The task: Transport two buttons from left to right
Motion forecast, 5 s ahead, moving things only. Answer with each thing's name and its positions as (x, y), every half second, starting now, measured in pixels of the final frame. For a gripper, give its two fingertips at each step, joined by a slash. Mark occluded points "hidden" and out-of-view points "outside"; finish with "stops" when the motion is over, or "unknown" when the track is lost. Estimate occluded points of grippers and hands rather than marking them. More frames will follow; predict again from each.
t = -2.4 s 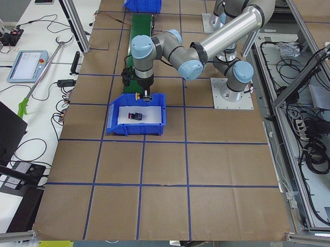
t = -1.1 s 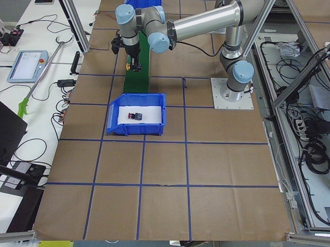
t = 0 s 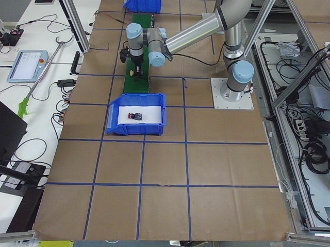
yellow push button: (137, 73) (137, 73) (137, 72) (137, 70) (137, 68) hidden hidden hidden (138, 58) (138, 55) (138, 53)
robot's left gripper: (139, 76)/(139, 72) (139, 77)/(139, 72) (134, 73)/(134, 62) (137, 64)/(138, 53) (138, 82)/(137, 69) (141, 102)/(141, 88) (142, 110)/(142, 96) (140, 116)/(140, 102) (138, 118)/(139, 105) (137, 121)/(138, 108) (137, 122)/(138, 110)

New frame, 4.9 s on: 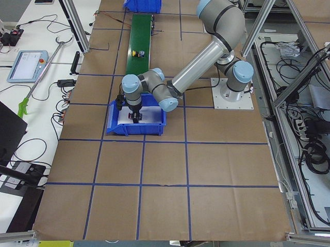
red push button: (135, 116) (134, 116) (132, 114) (133, 101) (135, 88) (136, 75) stops
robot's left gripper: (137, 122)/(138, 109) (137, 121)/(138, 112) (135, 119)/(135, 113) (136, 108)/(137, 103) (141, 96)/(141, 90) (139, 81)/(139, 76) (139, 73)/(140, 68) (139, 78)/(140, 73) (137, 80)/(137, 76) (135, 79)/(136, 71) (136, 71)/(137, 60)
robot's right gripper: outside outside outside outside outside outside outside outside (153, 3)/outside (144, 7)/outside (140, 13)/(141, 7)

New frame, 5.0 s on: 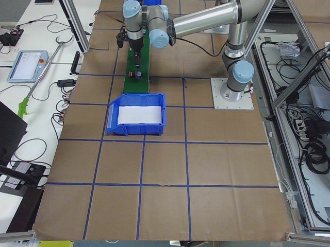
red push button: (135, 75) (135, 73) (136, 71) (136, 68) (136, 65) (136, 63) (136, 61) (137, 59) (137, 57) (137, 55) (137, 53)
robot's left gripper: (137, 70)/(137, 60) (149, 56)/(149, 46) (155, 51)/(155, 40) (155, 49)/(155, 39) stops
robot's right gripper: (140, 14)/(141, 7) (140, 18)/(141, 12) (140, 22)/(141, 17) (140, 27)/(141, 21) (142, 29)/(142, 24) (140, 23)/(140, 20) outside outside outside outside (154, 1)/outside

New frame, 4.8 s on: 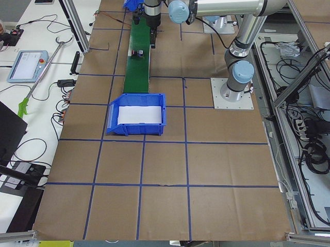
red push button: (137, 54) (137, 52) (137, 50) (138, 47) (138, 45) (138, 43) (138, 41) (138, 40) (138, 38) (139, 36) (139, 33)
robot's right gripper: outside (154, 2)/(154, 0) (155, 3)/(154, 0) outside outside outside outside outside outside (147, 5)/outside (146, 8)/(149, 2)

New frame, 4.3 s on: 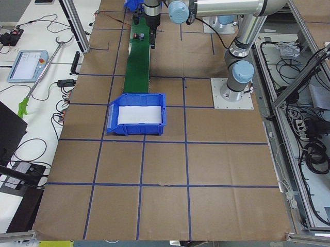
red push button: (139, 37) (139, 34) (139, 31) (139, 29) (139, 28) (139, 26) hidden hidden hidden hidden hidden
robot's right gripper: (147, 2)/outside (146, 7)/(149, 1) (146, 12)/(148, 6) (144, 16)/(146, 10) (140, 21)/(143, 15) (141, 26)/(143, 20) (142, 28)/(144, 22) (141, 24)/(142, 21) (138, 9)/(139, 6) outside outside

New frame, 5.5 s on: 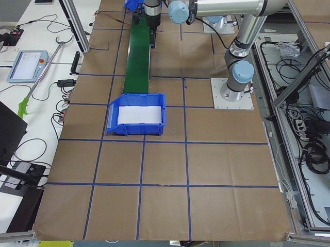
robot's right gripper: outside outside outside (141, 0)/outside (142, 1)/outside outside outside outside outside outside outside

